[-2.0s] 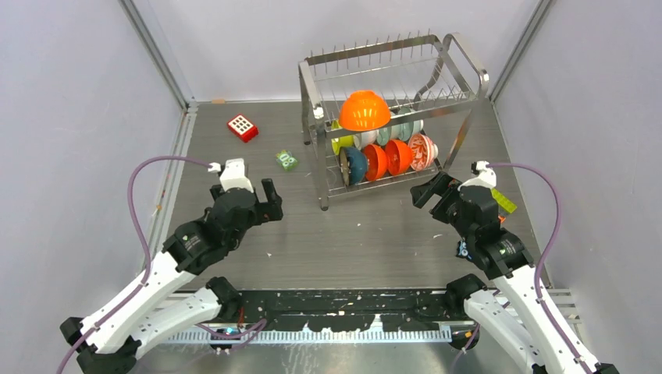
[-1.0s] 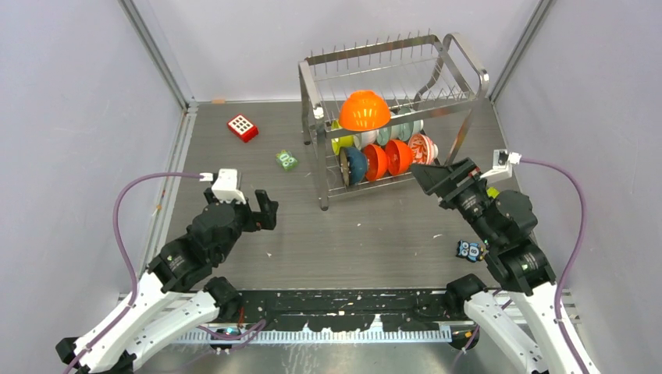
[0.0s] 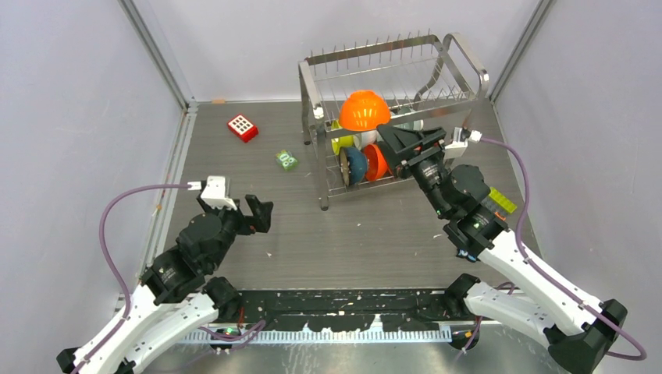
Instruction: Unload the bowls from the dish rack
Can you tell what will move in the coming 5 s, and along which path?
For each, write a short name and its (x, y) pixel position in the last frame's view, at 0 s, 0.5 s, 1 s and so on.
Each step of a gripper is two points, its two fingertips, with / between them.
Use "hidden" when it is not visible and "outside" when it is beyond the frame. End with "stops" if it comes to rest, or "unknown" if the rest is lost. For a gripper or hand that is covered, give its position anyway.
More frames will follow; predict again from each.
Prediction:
robot's right gripper: (379, 125)/(379, 141) (375, 119)/(375, 131) (373, 117)/(373, 128) (371, 117)/(371, 126) (371, 117)/(370, 124) (371, 118)/(371, 123) (371, 118)/(370, 121) (370, 117)/(369, 119) (369, 111)/(368, 112) (369, 105)/(368, 106) (370, 104)/(369, 105)

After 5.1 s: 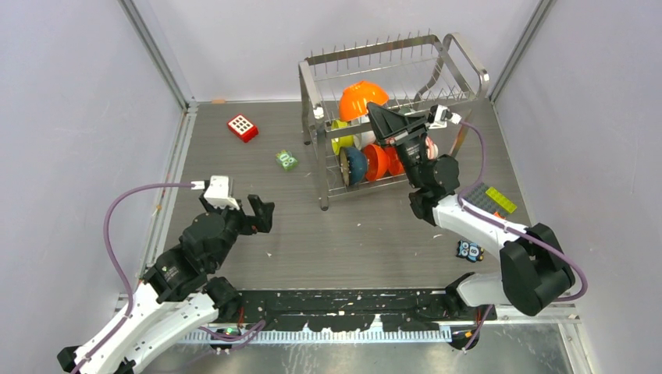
orange bowl with white inside: (364, 101) (366, 87) (374, 84) (408, 122) (400, 171) (366, 198) (351, 231) (346, 258) (346, 266) stops
robot's left gripper: (242, 200)/(273, 202) (241, 200)/(272, 202) (240, 200)/(271, 202) (238, 200)/(269, 201) (239, 199)/(270, 199) (235, 209)/(266, 209) (249, 215)/(279, 219) (272, 227)/(298, 239) (292, 235)/(315, 251) (305, 235)/(328, 254) (314, 240)/(333, 256)
robot's right gripper: (370, 102)/(369, 103) (373, 88)/(372, 88) (372, 86)/(372, 86) (417, 139)/(418, 137) (403, 180)/(405, 179) (354, 219)/(356, 216) (348, 258)/(349, 255) (351, 286)/(350, 283) (359, 286)/(358, 284) stops

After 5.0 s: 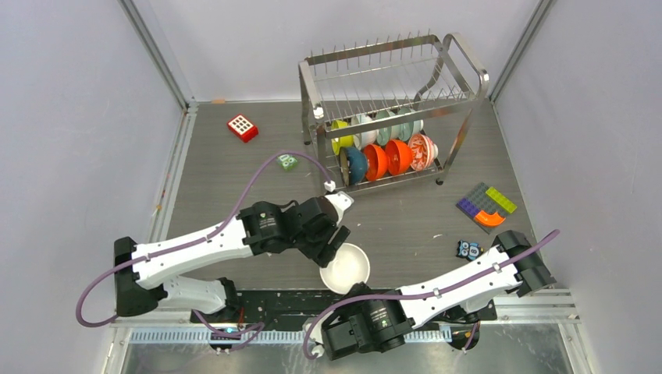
orange bowl with white inside: (344, 269) (342, 269) (328, 248) (306, 225) (263, 198) (241, 176) (231, 171) (221, 168) stops
robot's left gripper: (315, 240)/(333, 256) (326, 251)/(330, 255) (325, 250)/(326, 251) (281, 211)/(282, 212) (241, 205)/(243, 205) (225, 189)/(226, 188) (208, 187)/(208, 186) (208, 183)/(208, 182) stops
robot's right gripper: (356, 287)/(355, 285) (355, 287)/(353, 285) (356, 297)/(343, 269) (317, 267)/(335, 226) (329, 209)/(359, 200) (368, 218)/(396, 218) (375, 229)/(402, 229) (372, 231)/(399, 230) (370, 229)/(398, 228) stops

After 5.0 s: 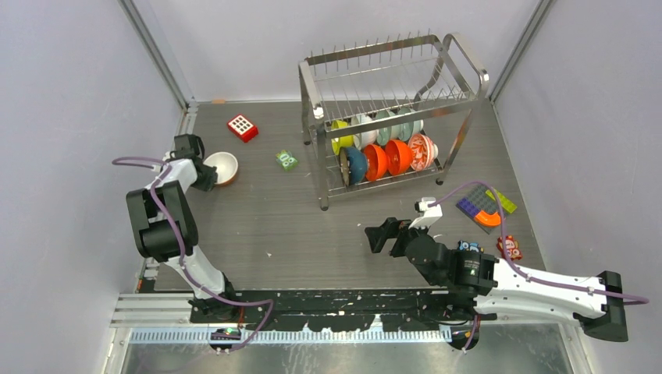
robot's left gripper: (212, 185)/(213, 183) (209, 189)/(215, 176) (197, 174)/(216, 149) (239, 185)/(272, 180) (254, 196)/(286, 198) (254, 198)/(286, 198) (253, 201)/(284, 201) (253, 202)/(284, 203) (255, 202)/(285, 204) (258, 202)/(288, 205) (262, 202)/(291, 205)
robot's right gripper: (367, 229)/(394, 227) (368, 229)/(395, 227) (376, 219)/(405, 215) (382, 192)/(417, 188) (397, 195)/(428, 203) (417, 182)/(442, 196) (411, 173)/(430, 180) (398, 169)/(417, 174) (375, 178)/(395, 180) (395, 174)/(415, 179) (445, 170)/(471, 189)

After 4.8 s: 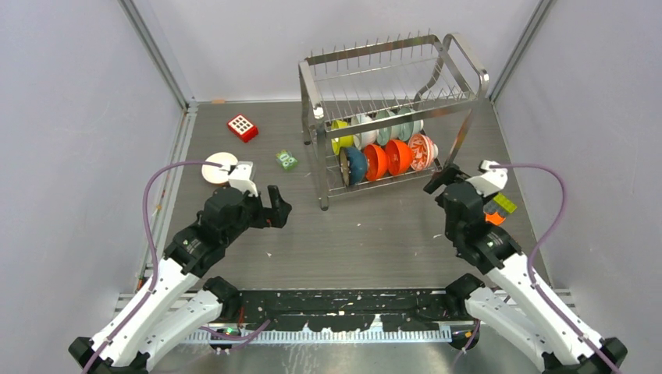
metal dish rack: (387, 120) (387, 120) (387, 120) (387, 120) (386, 122) (380, 124) (373, 127) (369, 129) (365, 129) stops
dark blue bowl: (353, 165) (353, 165) (353, 165) (353, 165) (352, 167) (345, 170) (336, 172) (332, 174) (328, 173) stops
robot's right gripper: (436, 174)/(461, 190) (446, 155)/(471, 174) (453, 130)/(477, 149) (455, 127)/(470, 137) (456, 130)/(467, 136) (450, 146)/(461, 152) (438, 159)/(449, 165) (432, 167)/(443, 173) (428, 166)/(439, 173) (406, 171)/(430, 184) (411, 203)/(436, 209)

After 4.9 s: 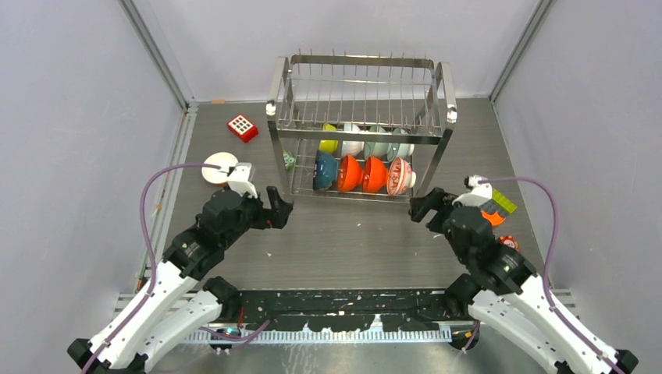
robot's left gripper: (264, 203)/(291, 206) (296, 206)/(324, 210) (305, 186)/(329, 188) (304, 176)/(327, 179) (306, 174)/(325, 176) (308, 175)/(326, 177) (314, 173)/(327, 175) stops
robot's right gripper: (411, 199)/(437, 206) (402, 217)/(425, 223) (402, 219)/(423, 224) stops

